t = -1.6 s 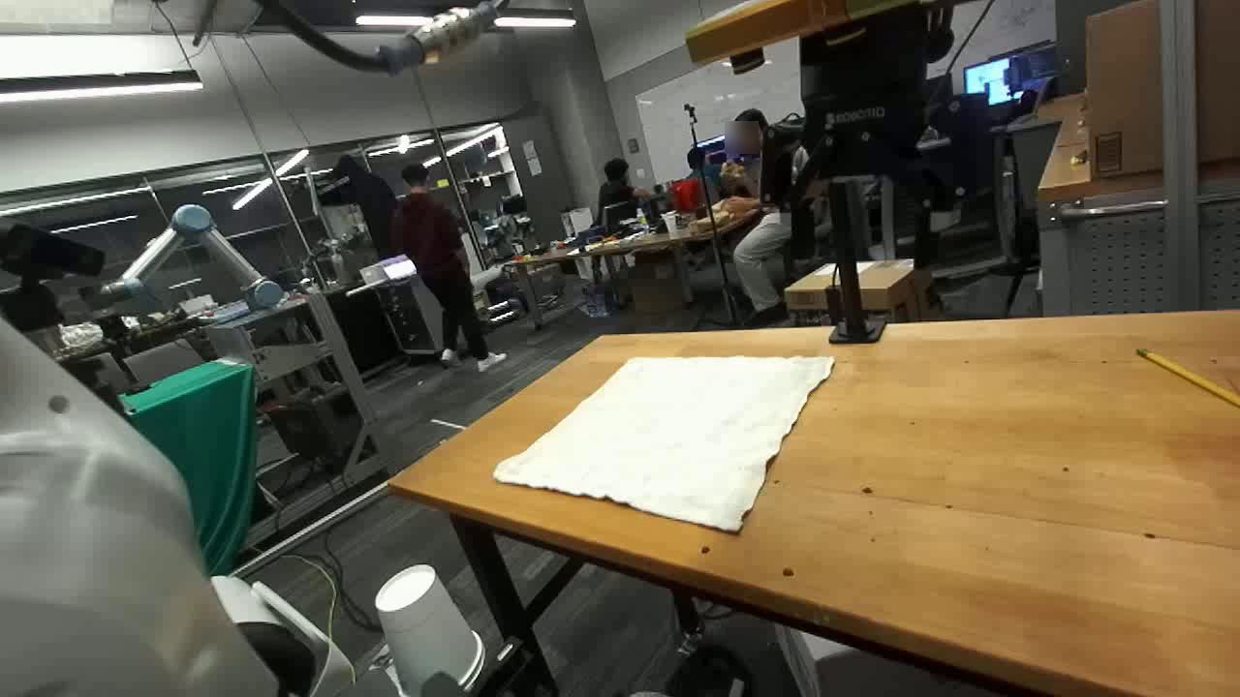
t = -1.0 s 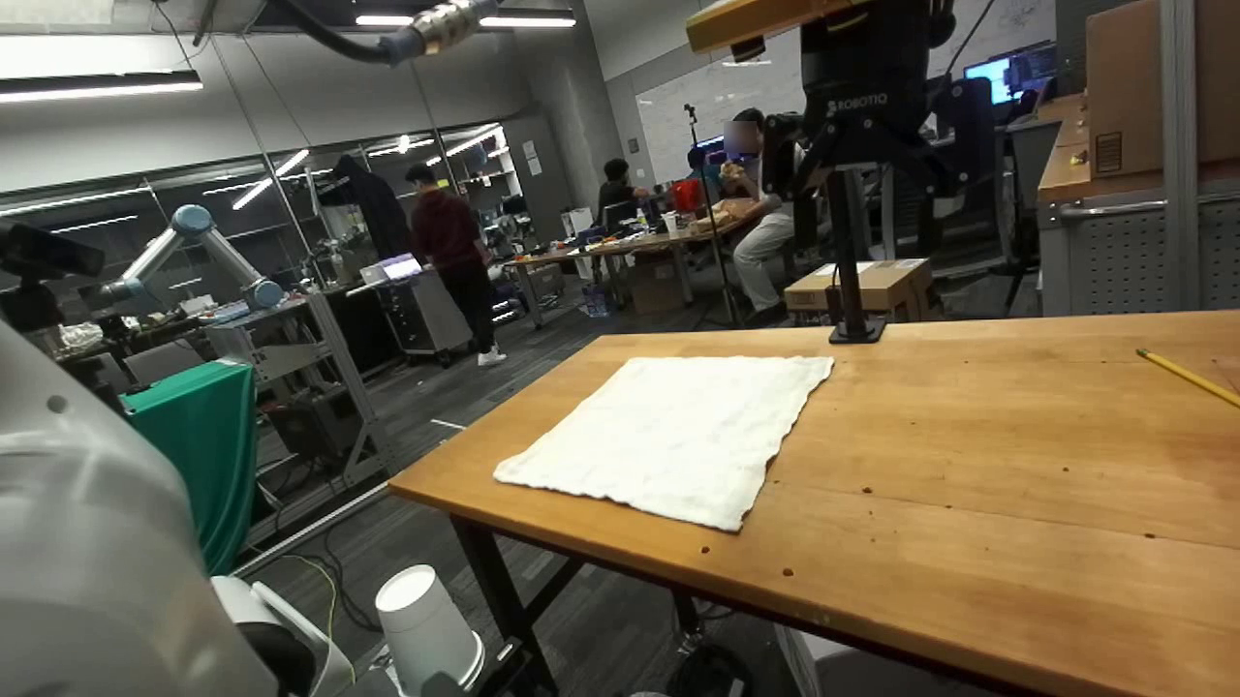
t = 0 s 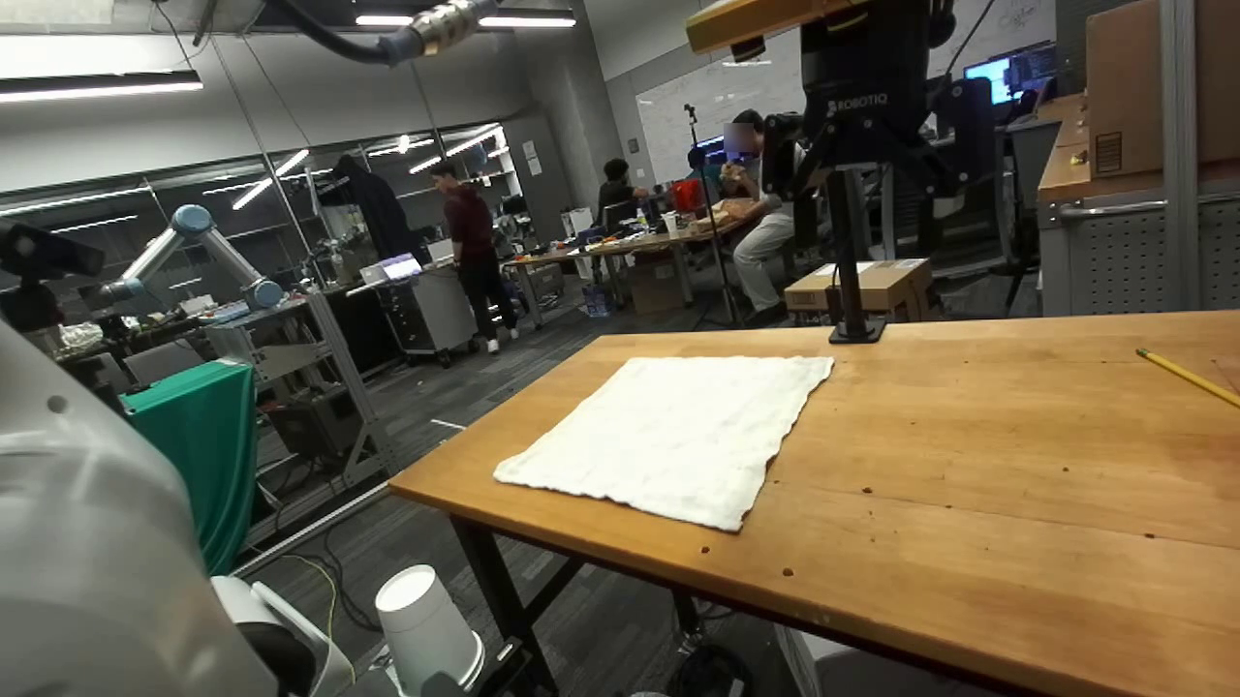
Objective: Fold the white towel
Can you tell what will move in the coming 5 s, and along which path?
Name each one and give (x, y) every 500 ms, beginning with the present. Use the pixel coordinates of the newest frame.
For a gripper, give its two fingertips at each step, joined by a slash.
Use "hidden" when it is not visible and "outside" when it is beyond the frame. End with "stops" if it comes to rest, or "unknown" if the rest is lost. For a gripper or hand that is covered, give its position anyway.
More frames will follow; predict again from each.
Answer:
gripper: (932, 255)/(816, 251) (929, 259)/(814, 256) (919, 226)/(814, 242) (845, 262)/(763, 271) (794, 334)/(727, 321) (772, 401)/(707, 385) (806, 460)/(736, 442) (853, 476)/(782, 460) (798, 500)/(733, 477) (767, 498)/(705, 471) (762, 492)/(700, 464)

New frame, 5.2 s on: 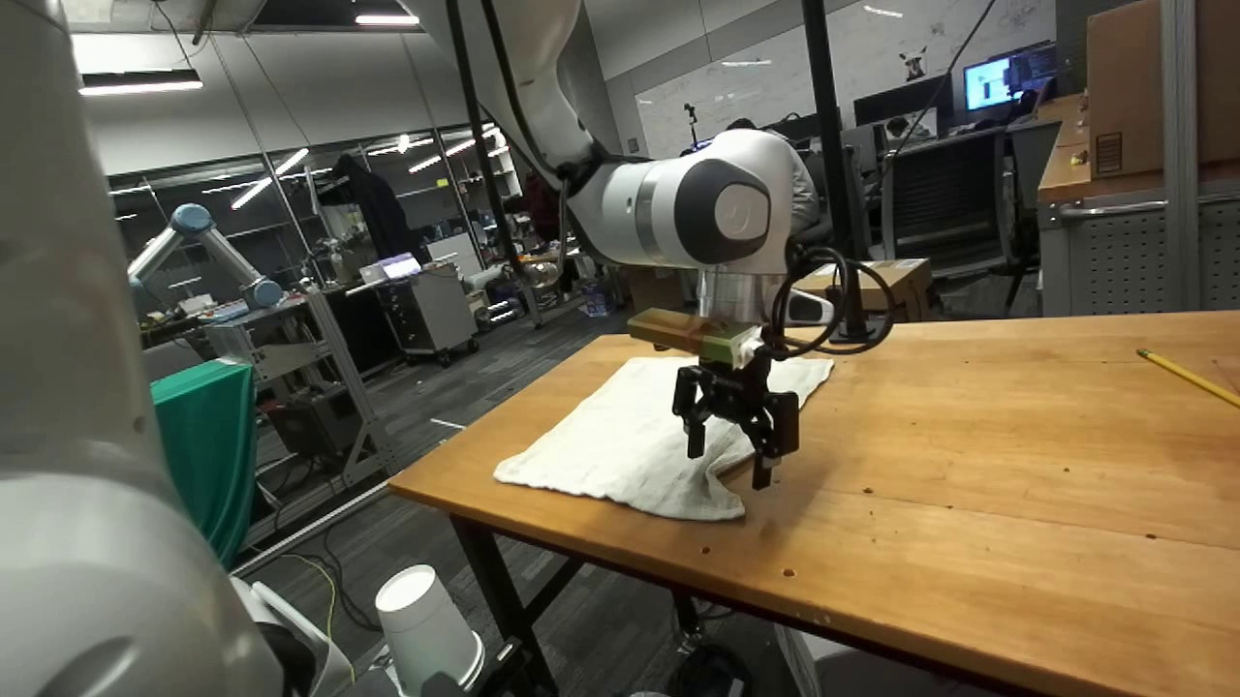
white towel: (666, 428) (666, 428) (666, 428) (668, 428) (671, 428) (686, 420) (688, 410) (688, 399) (685, 391) (681, 384) (676, 378)
gripper: (760, 488)/(698, 461) (746, 484)/(686, 459) (754, 491)/(693, 468) (744, 490)/(714, 479) (731, 482)/(723, 479) (775, 430)/(767, 429) (782, 377)/(774, 378) (762, 345)/(755, 347) (716, 303)/(710, 307) (686, 310)/(681, 314) (670, 304)/(665, 309)

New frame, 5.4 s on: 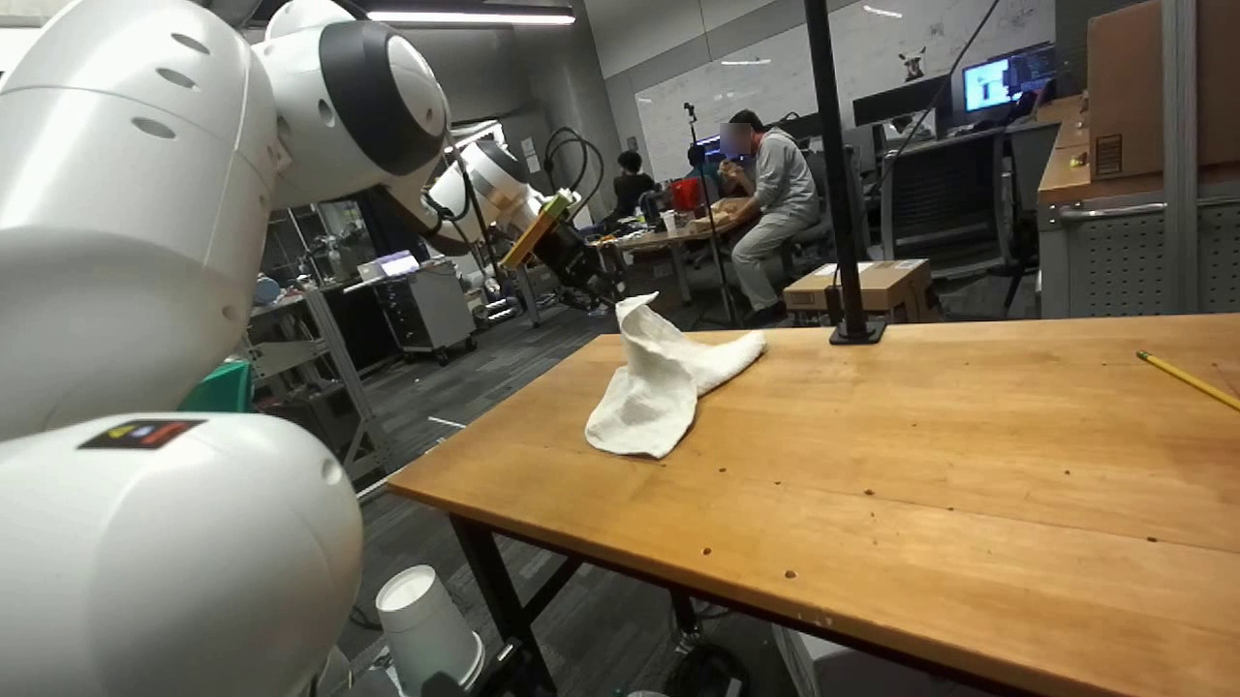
gripper: (630, 304)/(626, 309) (597, 328)/(593, 333) (601, 324)/(597, 329) (633, 289)/(612, 313) (694, 248)/(654, 288) (687, 277)/(635, 298) (663, 305)/(609, 308) (695, 324)/(639, 326) (705, 371)/(648, 373) (700, 429)/(641, 427) (707, 434)/(647, 438)

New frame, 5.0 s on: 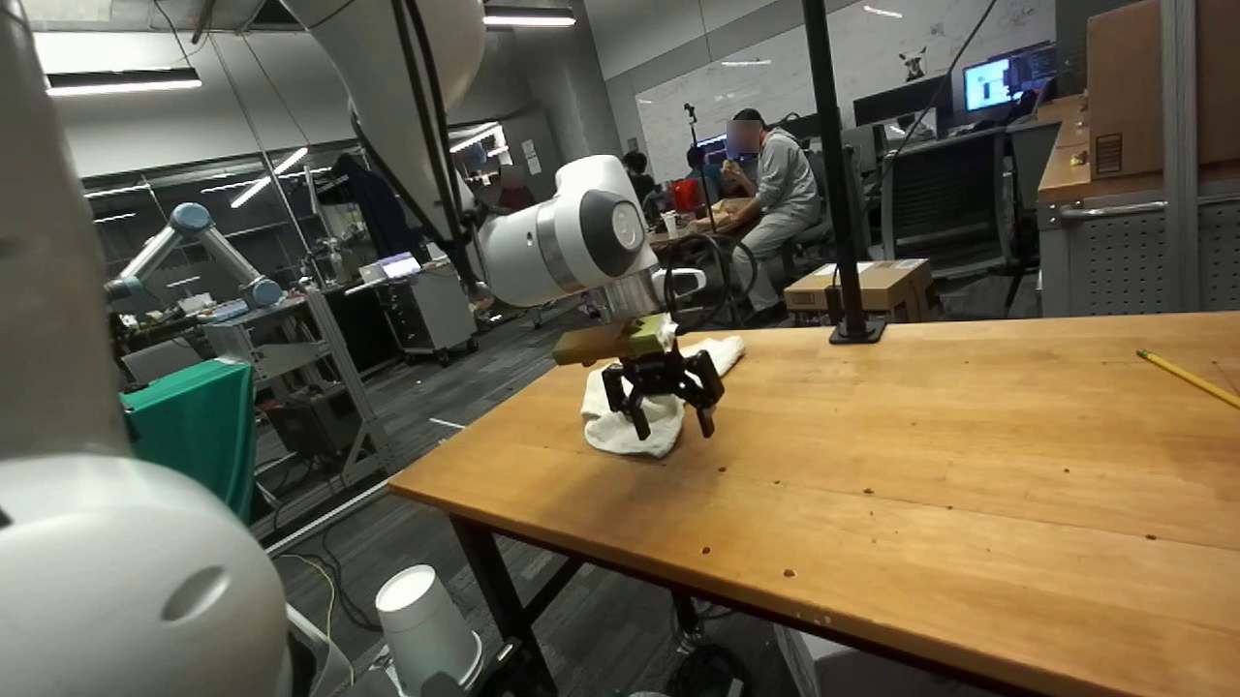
white towel: (651, 395) (651, 395) (651, 395) (651, 395) (651, 395) (651, 395) (653, 395) (659, 387) (664, 378) (664, 368) (657, 364)
gripper: (707, 434)/(647, 438) (697, 426)/(639, 431) (683, 424)/(626, 428) (684, 434)/(627, 437) (687, 441)/(630, 443) (675, 449)/(649, 450) (667, 447)/(664, 447) (692, 394)/(688, 394) (699, 350)/(696, 351) (663, 296)/(660, 298) (632, 293)/(630, 294)

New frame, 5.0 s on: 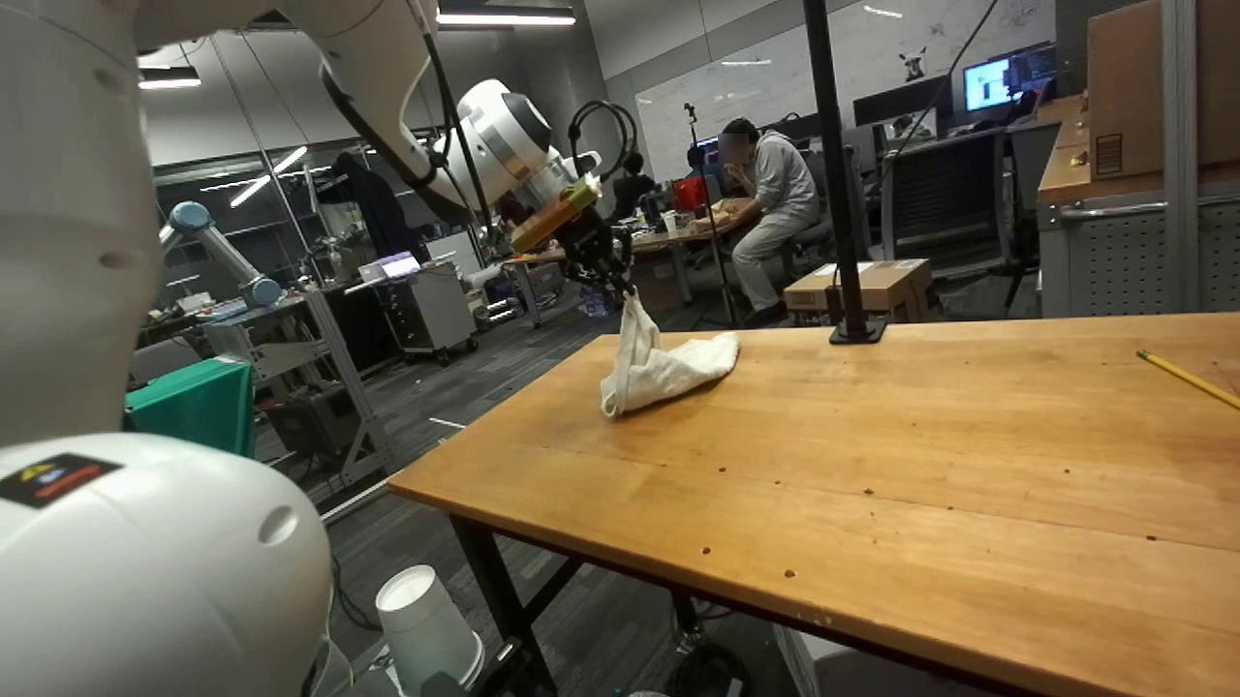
gripper: (632, 293)/(630, 294) (634, 284)/(632, 286) (655, 237)/(653, 239) (695, 261)/(693, 263) (715, 267)/(709, 270) (727, 254)/(713, 263) (744, 231)/(704, 258) (731, 248)/(685, 272) (710, 264)/(662, 276) (722, 266)/(672, 277) (720, 282)/(672, 289)

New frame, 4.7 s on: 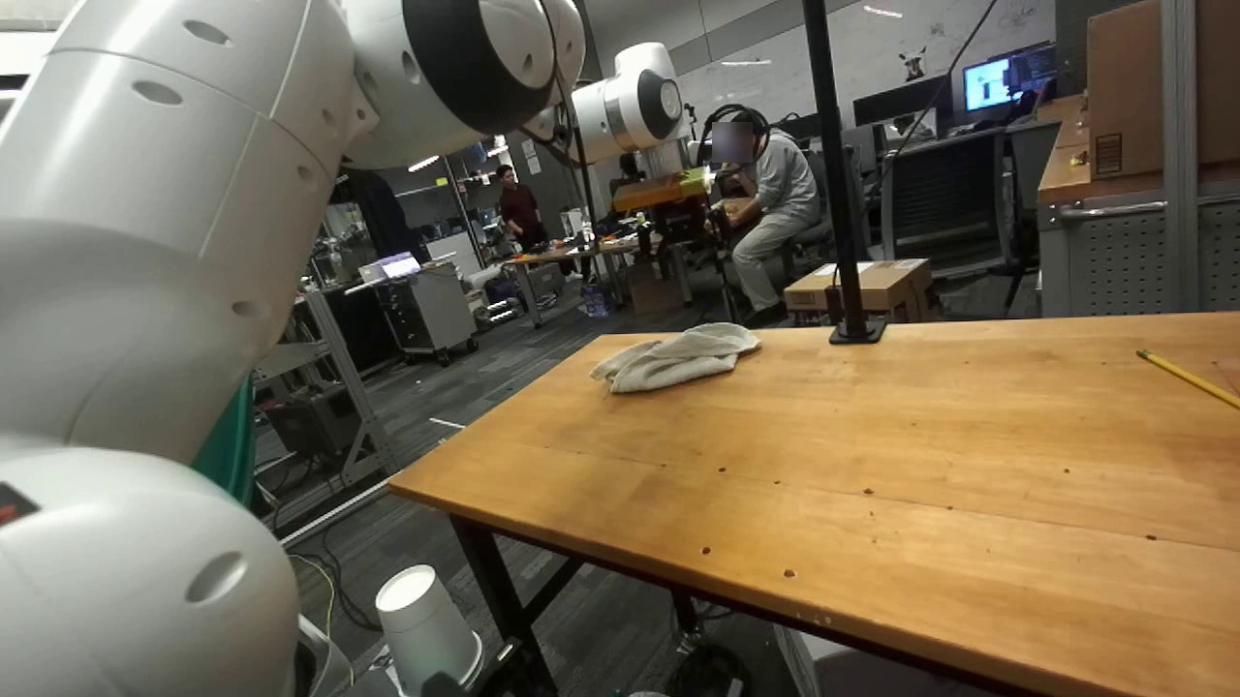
white towel: (676, 358) (676, 358) (676, 358) (676, 358) (676, 358) (676, 358) (676, 358) (676, 358) (680, 358) (698, 355) (728, 326)
gripper: (720, 272)/(671, 281) (726, 293)/(677, 299) (744, 312)/(696, 319) (748, 326)/(701, 332) (750, 341)/(703, 347) (749, 347)/(711, 352) (754, 348)/(711, 353) (758, 350)/(710, 355) (751, 357)/(719, 361) (749, 352)/(745, 352) (776, 285)/(772, 286)

